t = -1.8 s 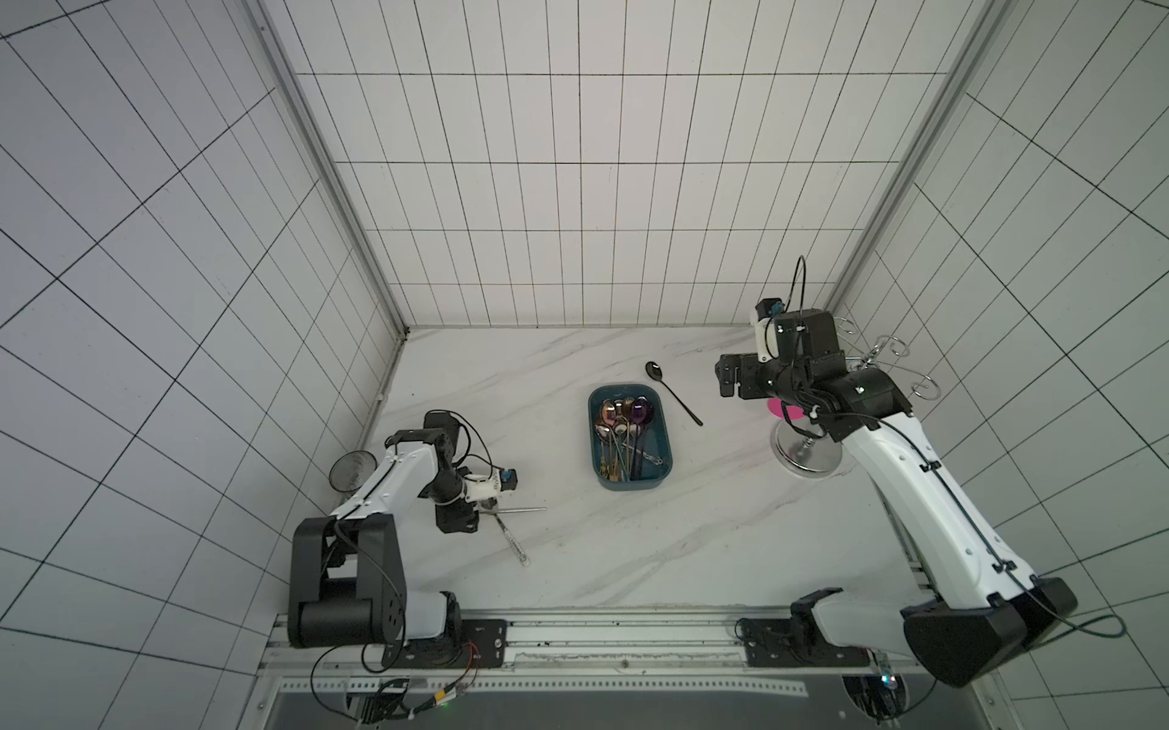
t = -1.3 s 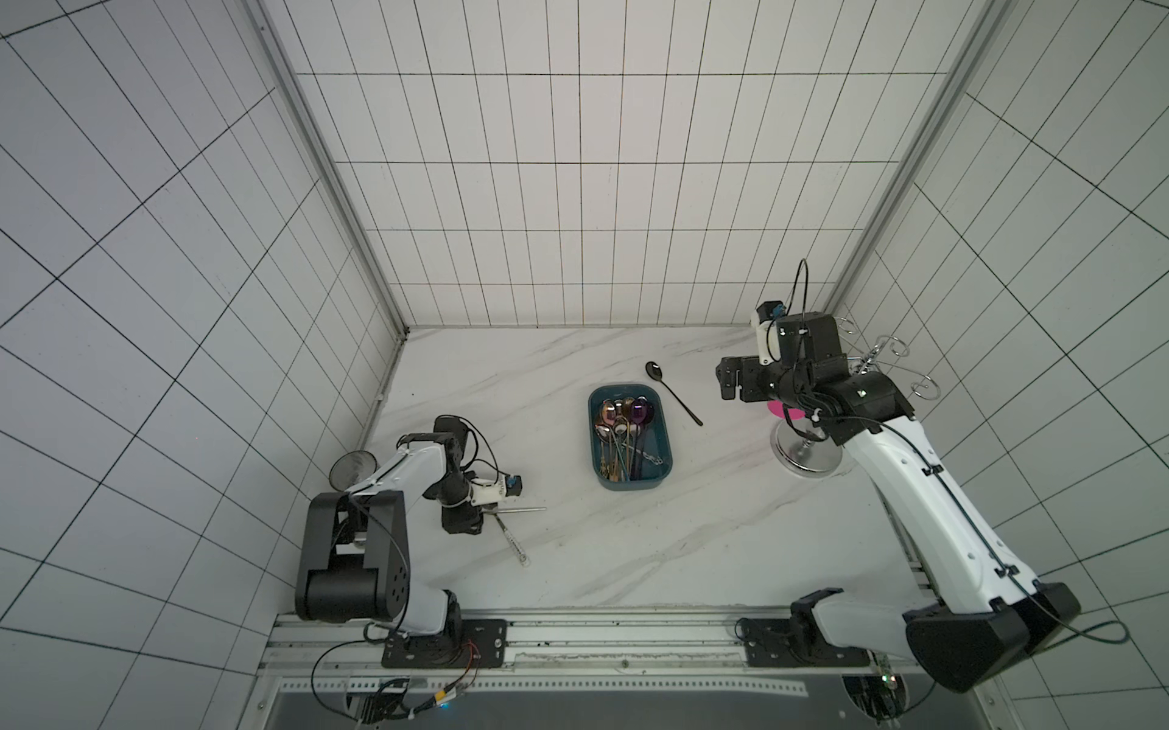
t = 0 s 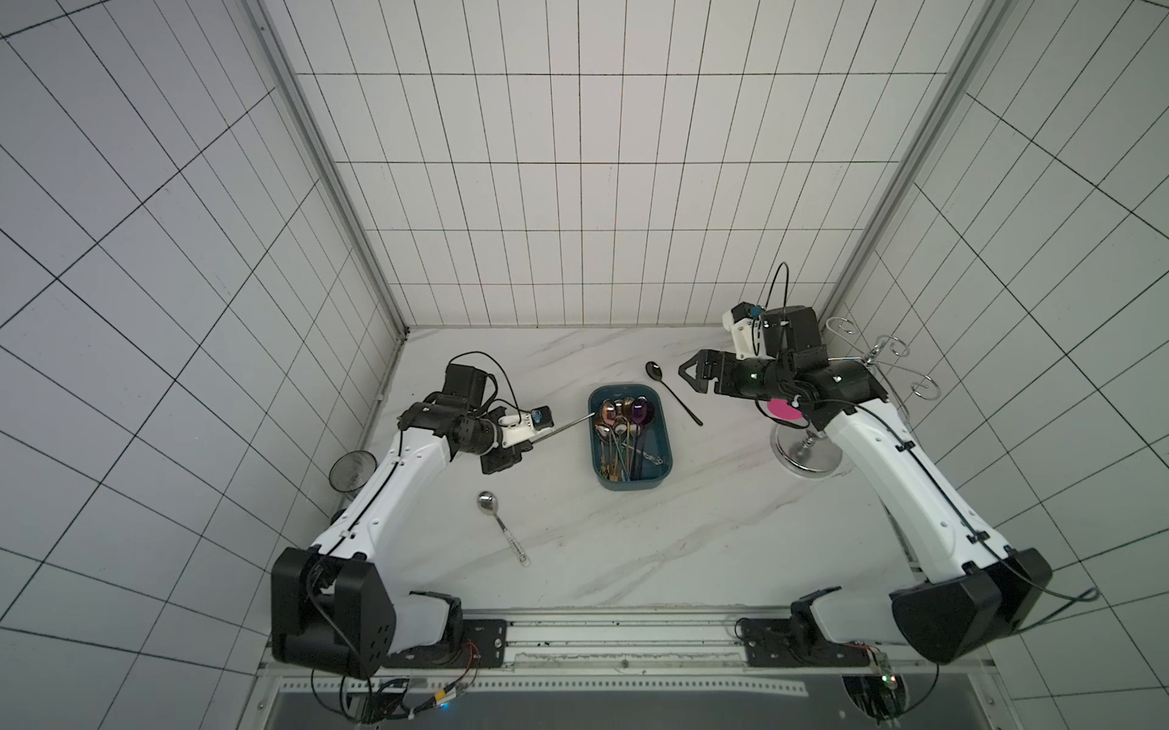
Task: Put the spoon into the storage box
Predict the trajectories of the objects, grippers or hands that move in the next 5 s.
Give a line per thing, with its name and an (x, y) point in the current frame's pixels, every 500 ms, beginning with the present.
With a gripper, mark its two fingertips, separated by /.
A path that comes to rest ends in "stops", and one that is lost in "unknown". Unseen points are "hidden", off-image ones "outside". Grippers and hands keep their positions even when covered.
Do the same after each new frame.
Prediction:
slim silver spoon: (553, 431) (580, 394) (592, 380) (601, 385) (610, 390) (629, 397) (630, 415) (625, 429) (623, 440) stops
robot's left gripper: (529, 446)/(529, 447) (574, 388)/(574, 389) (582, 392)/(582, 394) (583, 395)/(583, 397) (573, 382)/(584, 411) (527, 364)/(554, 388) (486, 384)/(521, 391) stops
robot's right gripper: (680, 369)/(717, 376) (636, 360)/(660, 372) (617, 351)/(632, 359) (613, 360)/(616, 361) (623, 363)/(625, 363) (638, 368)/(639, 367) (617, 401)/(617, 399) (612, 398)/(612, 396) (613, 428)/(617, 402) (618, 434)/(630, 394) (637, 385)/(664, 363)

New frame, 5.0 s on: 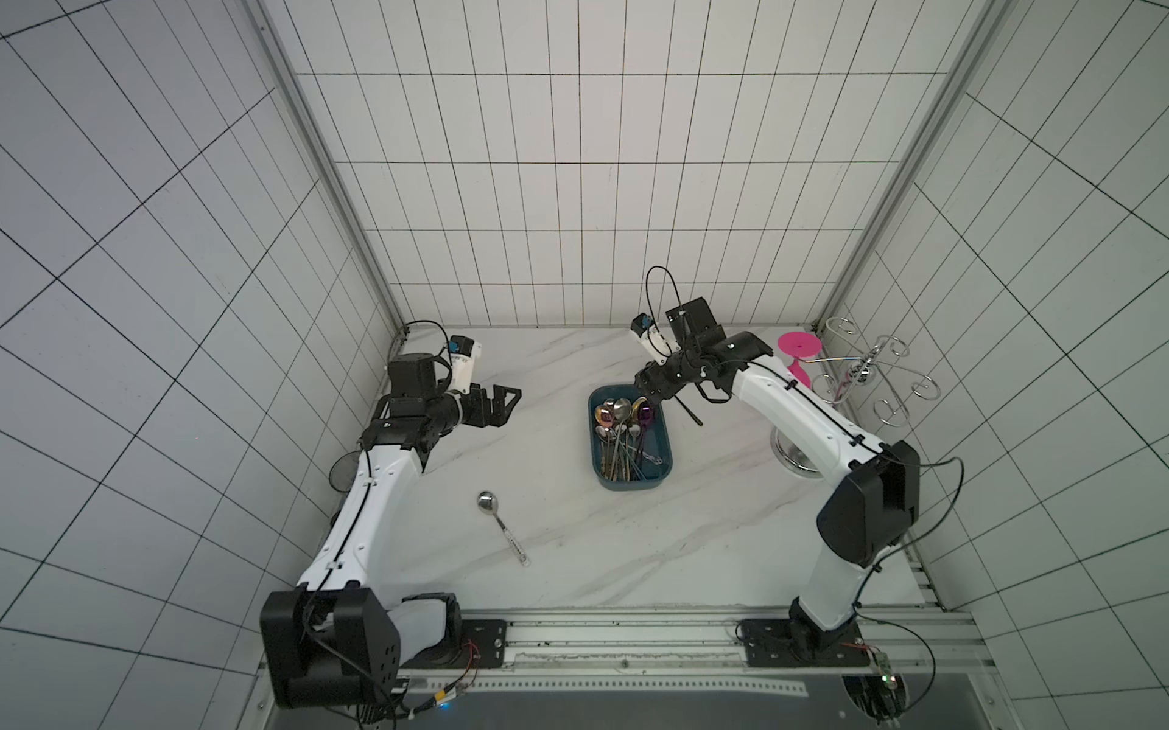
black spoon: (672, 392) (672, 392) (672, 392) (672, 392) (670, 394) (676, 401) (687, 406) (674, 410) (639, 424) (631, 433) (630, 434)
robot's left gripper: (480, 387)/(518, 393) (479, 388)/(517, 393) (477, 389)/(515, 393) (475, 389)/(513, 393) (475, 388)/(513, 392) (475, 388)/(513, 392) (475, 388)/(513, 392) (460, 392)/(502, 399) (455, 424)/(494, 433) (452, 457)/(487, 463) (458, 478)/(486, 488)
robot's right gripper: (637, 385)/(664, 363) (654, 373)/(683, 366) (657, 378)/(681, 374) (664, 377)/(684, 374) (666, 388)/(676, 385) (669, 389)/(671, 389) (685, 395)/(687, 395) (671, 399)/(672, 398) (638, 406)/(642, 406) (630, 405)/(643, 406) (654, 398)/(681, 397)

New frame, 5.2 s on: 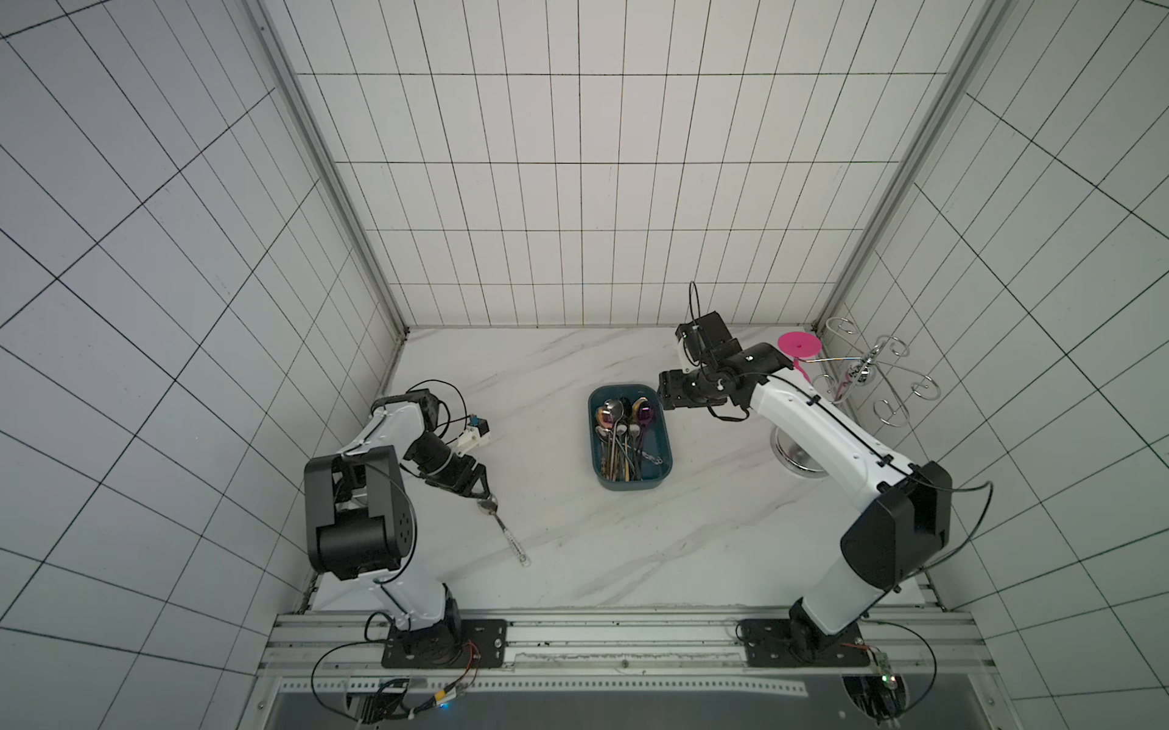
round silver spoon: (500, 524) (500, 524) (500, 524) (510, 536) (514, 499) (553, 429) (602, 420) (625, 434) (629, 445) stops
robot's left gripper: (463, 489)/(487, 497) (472, 495)/(488, 500) (481, 500)/(490, 503) (493, 507)/(494, 507) (496, 473)/(497, 473) (542, 387)/(542, 388) (599, 371)/(599, 371) (623, 390)/(628, 398) (600, 363)/(624, 392) (497, 357)/(537, 368) (453, 401)/(495, 400)
robot's right gripper: (659, 395)/(691, 393) (668, 389)/(713, 382) (683, 384)/(730, 376) (677, 386)/(722, 377) (675, 390)/(719, 380) (687, 407)/(733, 395) (705, 428)/(752, 416) (713, 443)/(760, 431) (715, 447)/(764, 436) (720, 441)/(769, 429) (733, 442)/(785, 436)

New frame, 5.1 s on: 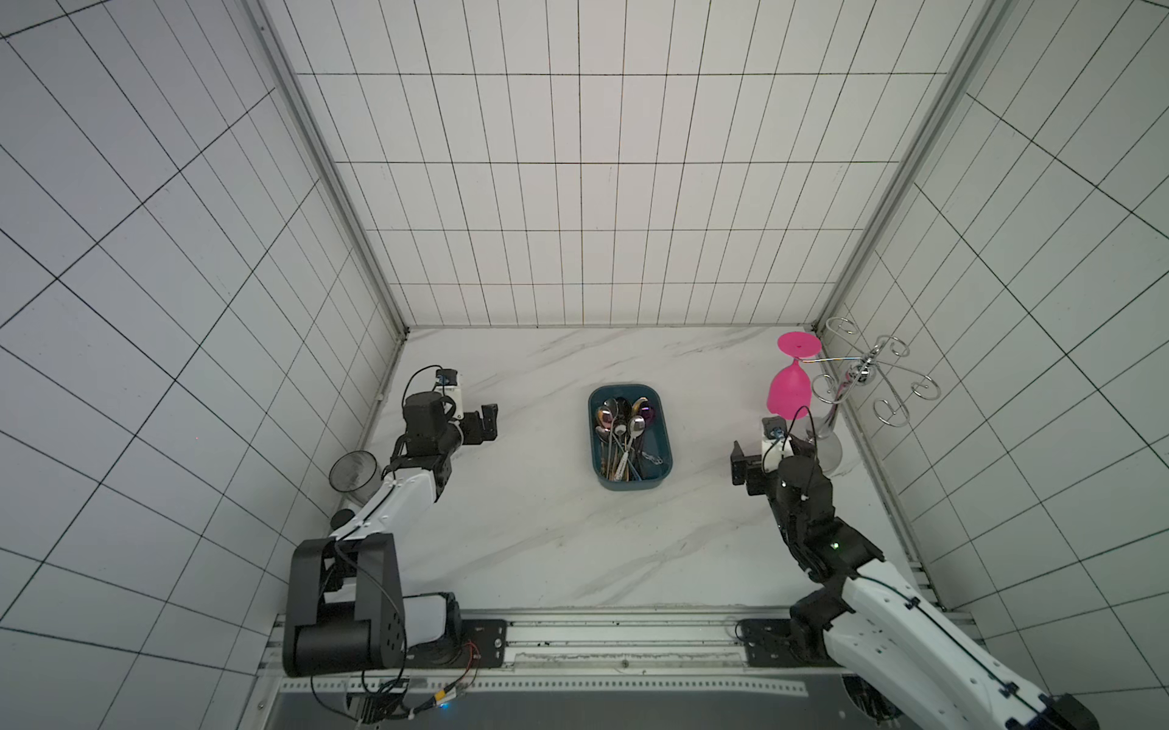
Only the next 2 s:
robot's right gripper: (737, 443)/(789, 438) (744, 443)/(797, 440) (749, 443)/(803, 442) (760, 441)/(812, 445) (761, 442)/(809, 447)

